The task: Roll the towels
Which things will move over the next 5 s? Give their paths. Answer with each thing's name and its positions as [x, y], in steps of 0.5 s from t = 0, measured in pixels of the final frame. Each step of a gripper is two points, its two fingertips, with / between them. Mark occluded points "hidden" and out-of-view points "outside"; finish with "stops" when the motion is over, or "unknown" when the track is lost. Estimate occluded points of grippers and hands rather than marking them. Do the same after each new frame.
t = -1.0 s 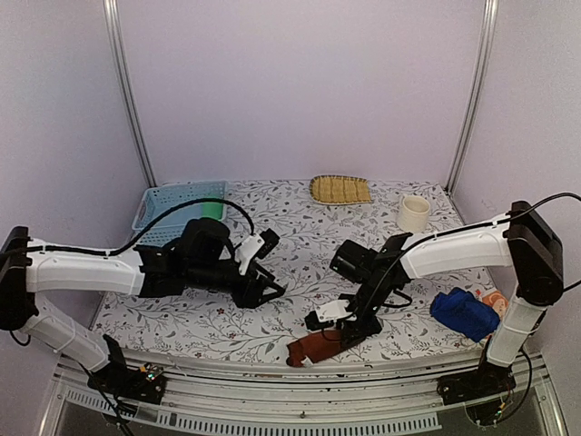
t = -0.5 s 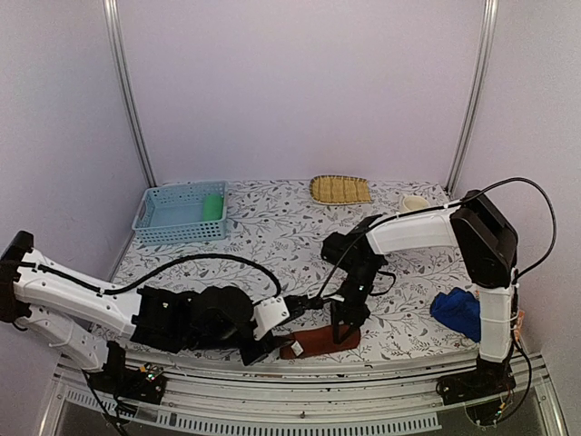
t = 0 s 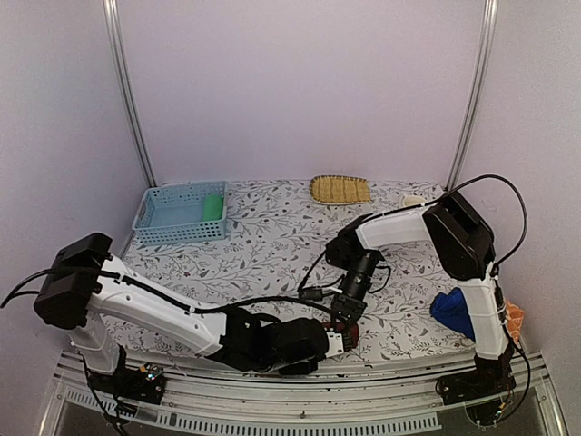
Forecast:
dark red rolled towel: [320, 338] [320, 335] [320, 333] [321, 332] [322, 332] [325, 321] [323, 273] [266, 223] [209, 181] [186, 194] [191, 205]
robot's left gripper: [312, 332]/[315, 355] [315, 329]/[315, 352] [317, 327]/[316, 348] [318, 331]/[318, 340] [318, 328]/[319, 336] [319, 318]/[320, 326] [313, 276]/[317, 284] [262, 226]/[268, 230] [202, 174]/[208, 174] [183, 194]/[188, 192] [192, 209]/[197, 207]
robot's right gripper: [335, 338]/[335, 336] [335, 337]/[335, 336] [335, 336]/[335, 336] [336, 335]/[336, 335] [360, 313]/[357, 307] [383, 290]/[383, 276] [390, 274]/[403, 252] [389, 263]/[404, 240] [391, 257]/[407, 234] stops

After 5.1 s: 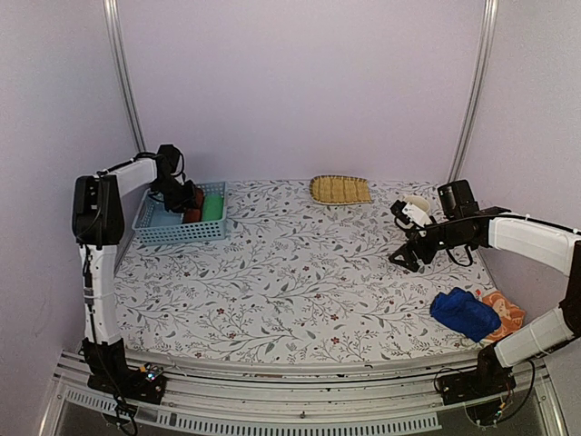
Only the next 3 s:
robot's left gripper: [192, 211]/[197, 209] [192, 216]/[198, 214] [191, 216]/[202, 212] [190, 215]/[203, 211] [186, 207]/[201, 202] [177, 201]/[193, 196] [188, 189]/[207, 189]
robot's right gripper: [391, 258]/[407, 235] [391, 259]/[407, 236] [390, 260]/[407, 237] [390, 261]/[407, 238] [390, 261]/[406, 238] [395, 245]/[413, 221] [410, 174]/[438, 163]

